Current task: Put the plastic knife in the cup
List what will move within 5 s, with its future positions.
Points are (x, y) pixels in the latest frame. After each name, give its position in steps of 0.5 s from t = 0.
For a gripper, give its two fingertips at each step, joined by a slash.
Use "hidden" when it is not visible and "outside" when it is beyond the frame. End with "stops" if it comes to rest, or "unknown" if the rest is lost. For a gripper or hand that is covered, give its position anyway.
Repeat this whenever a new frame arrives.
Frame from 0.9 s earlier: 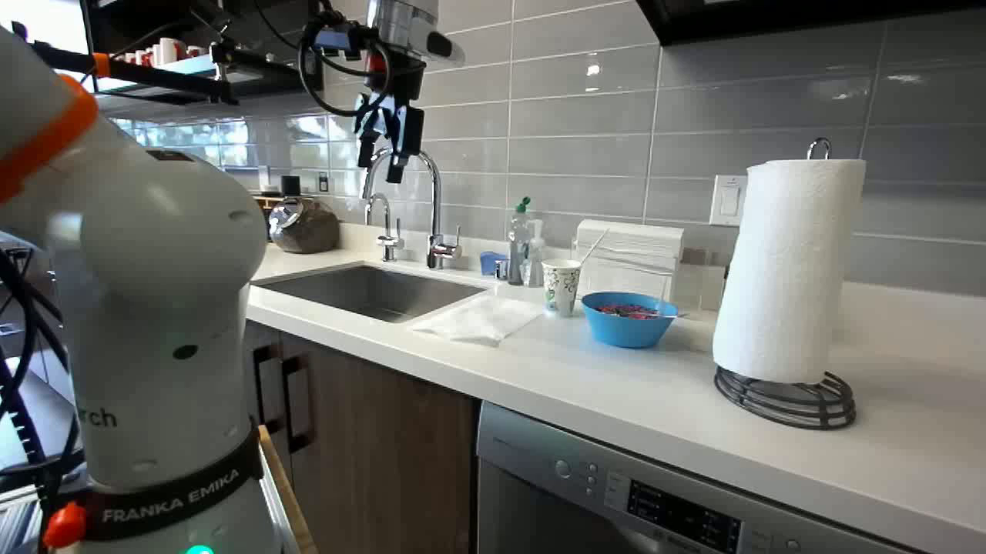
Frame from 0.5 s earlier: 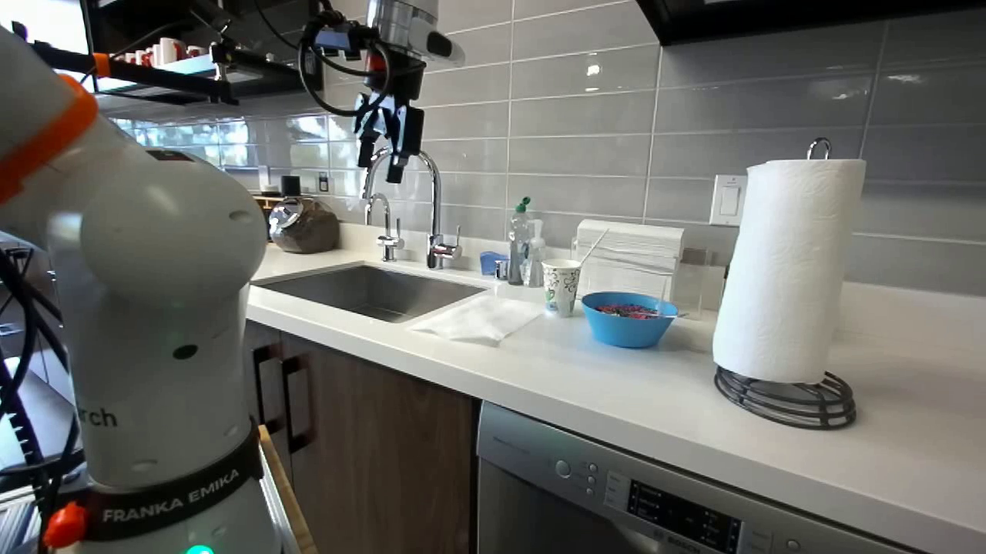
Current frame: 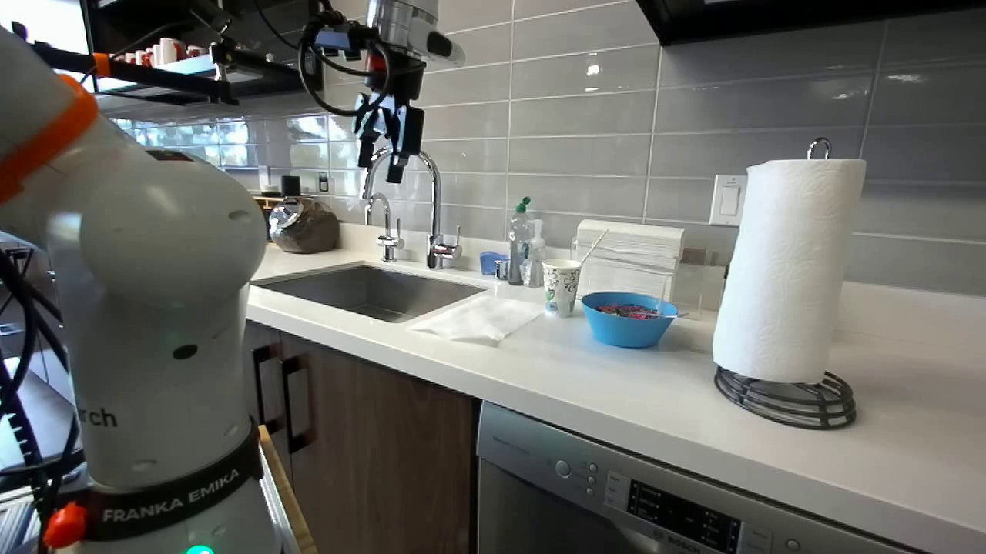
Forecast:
gripper: (396, 184)/(367, 170) (483, 182)/(450, 174) (584, 203)/(547, 192) (629, 232)/(581, 224) (638, 234)/(587, 226) (668, 256)/(615, 248) (671, 272)/(626, 262) (673, 277)/(639, 269) (671, 287)/(643, 279) (658, 288)/(655, 287) (656, 280)/(653, 279)

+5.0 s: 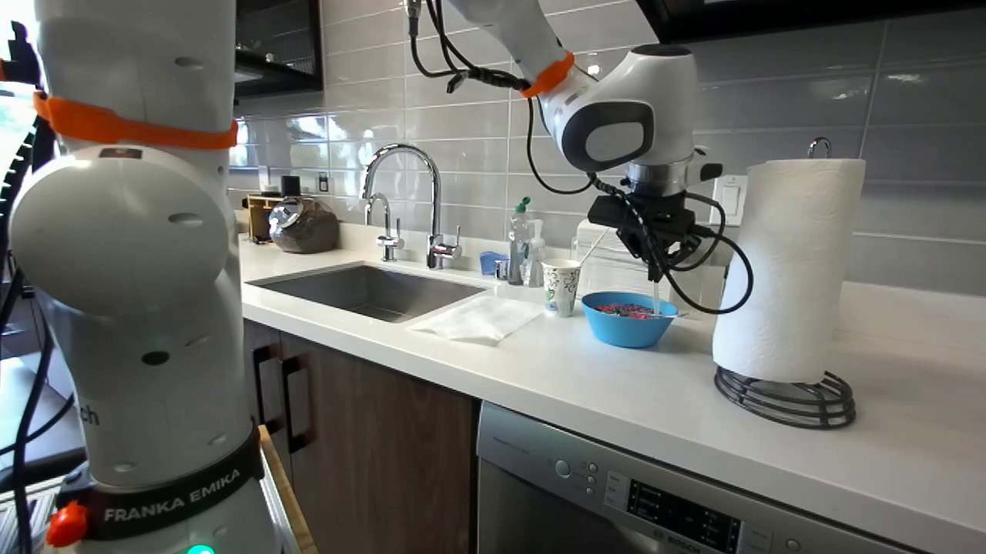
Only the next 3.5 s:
clear plastic knife: (656, 294) (656, 268) (604, 246) (582, 241) (561, 236) (558, 257) (562, 277) (567, 274)
gripper: (656, 280)/(653, 279) (658, 248)/(655, 248) (605, 225)/(603, 225) (557, 212)/(555, 211) (554, 212)/(552, 211) (558, 232)/(556, 231) (561, 252)/(550, 246) (580, 224)/(555, 211)

